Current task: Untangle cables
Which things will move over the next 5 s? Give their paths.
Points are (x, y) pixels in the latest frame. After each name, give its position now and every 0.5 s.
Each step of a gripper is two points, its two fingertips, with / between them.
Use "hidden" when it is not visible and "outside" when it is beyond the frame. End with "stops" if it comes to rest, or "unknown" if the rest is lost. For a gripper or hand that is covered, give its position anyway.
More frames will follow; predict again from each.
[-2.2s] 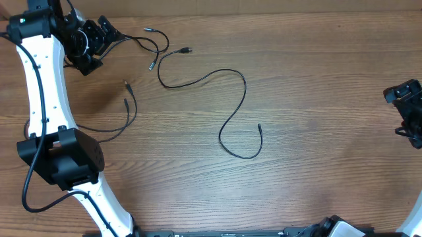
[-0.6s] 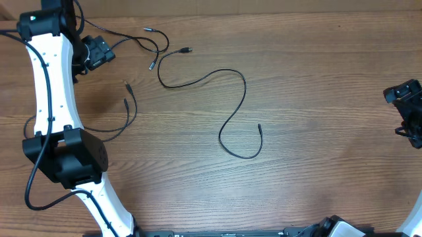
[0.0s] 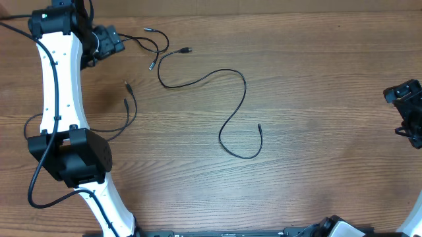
robot's left gripper: (89, 61)/(118, 46) (84, 41)/(116, 33) (58, 75)/(85, 64) (59, 65)/(80, 56) (66, 80)/(80, 75) (60, 102)/(73, 95) (71, 65)/(95, 44) (98, 51)/(119, 30) (90, 49)/(116, 32) (86, 45)/(114, 30) (81, 48)/(109, 34)

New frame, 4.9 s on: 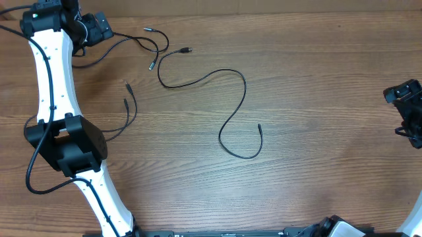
black cable with silver plugs: (112, 41) (112, 41) (112, 41) (112, 41) (112, 41) (112, 41) (112, 41) (112, 41) (111, 43) (110, 48) (98, 65)
robot's left gripper: (81, 47)/(109, 32) (80, 49)/(109, 35) (81, 52)/(110, 37) (79, 52)/(108, 38) (77, 52)/(107, 38) (76, 52)/(106, 38) (73, 39)/(102, 26) (75, 54)/(101, 42) (59, 78)/(84, 65) (54, 88)/(80, 75) (26, 121)/(53, 104)

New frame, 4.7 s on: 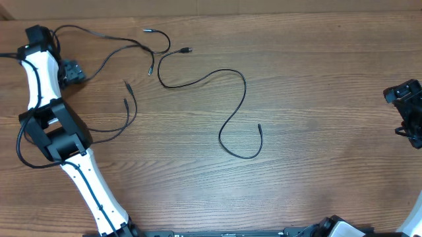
black cable with silver plugs: (109, 51) (90, 74) (84, 75) stops
robot's left gripper: (49, 98)/(75, 84) (11, 131)/(36, 112) (10, 102)/(35, 82) (90, 51)/(98, 30) (176, 45)/(191, 31) (164, 50)/(191, 47) (150, 30)/(179, 28) (118, 41)/(147, 38) (116, 48)/(143, 41) (123, 50)/(143, 45) (126, 62)/(126, 62)

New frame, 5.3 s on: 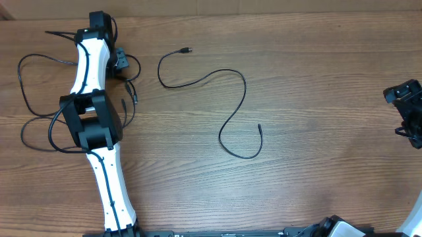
black cable with silver plugs: (78, 80) (78, 80) (78, 80) (78, 80) (78, 80) (81, 71) (81, 68) stops
robot's left gripper: (115, 72)/(115, 72) (99, 66)/(113, 60) (89, 84)/(89, 84) (64, 112)/(64, 112) (66, 118)/(67, 118) (57, 99)/(57, 99) (58, 98)/(58, 98) (113, 63)/(118, 58) (178, 85)/(204, 73) (195, 62)/(223, 70) (204, 71)/(219, 77)

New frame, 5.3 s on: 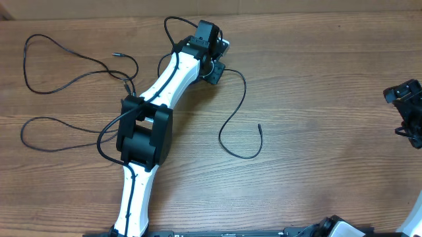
black USB cable with black plugs: (215, 101) (221, 99) (227, 92) (229, 101) (239, 111) (256, 112) (265, 116) (262, 121) (270, 127) (270, 130) (266, 129)
robot's left gripper: (209, 71)/(217, 75) (217, 69)/(217, 69) (221, 52)/(221, 52) (211, 78)/(211, 78) (241, 85)/(241, 85) (254, 86)/(254, 86) (268, 83)/(268, 83) (253, 88)/(255, 88) (225, 89)/(248, 89) (238, 79)/(259, 71) (245, 80)/(264, 63)
robot's right gripper: (387, 93)/(406, 124) (387, 93)/(406, 124) (387, 93)/(406, 124) (387, 93)/(406, 124) (395, 80)/(407, 114) (329, 86)/(345, 106) (273, 104)/(295, 99) (284, 99)/(284, 99) (276, 96)/(276, 96) (270, 104)/(270, 104) (266, 100)/(266, 100)

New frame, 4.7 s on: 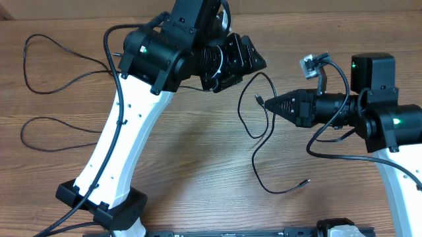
black USB cable with black plugs: (268, 131) (265, 128) (260, 134) (262, 134) (252, 126) (241, 118) (239, 114) (241, 110) (240, 108) (249, 111) (262, 132)
robot's left gripper: (243, 78)/(264, 64) (248, 82)/(265, 65) (259, 85)/(271, 73) (259, 81)/(266, 74) (264, 78)/(264, 78) (250, 76)/(250, 75) (262, 69)/(263, 69) (254, 58)/(255, 58) (244, 56)/(244, 56) (264, 66)/(264, 66) (267, 70)/(267, 69)
robot's right gripper: (267, 105)/(267, 105) (264, 105)/(264, 105) (261, 109)/(261, 109) (261, 111)/(261, 111) (261, 112)/(261, 112) (270, 104)/(279, 103) (282, 96)/(312, 107) (269, 111)/(282, 114) (258, 109)/(260, 109) (247, 99)/(249, 100) (260, 97)/(260, 97)

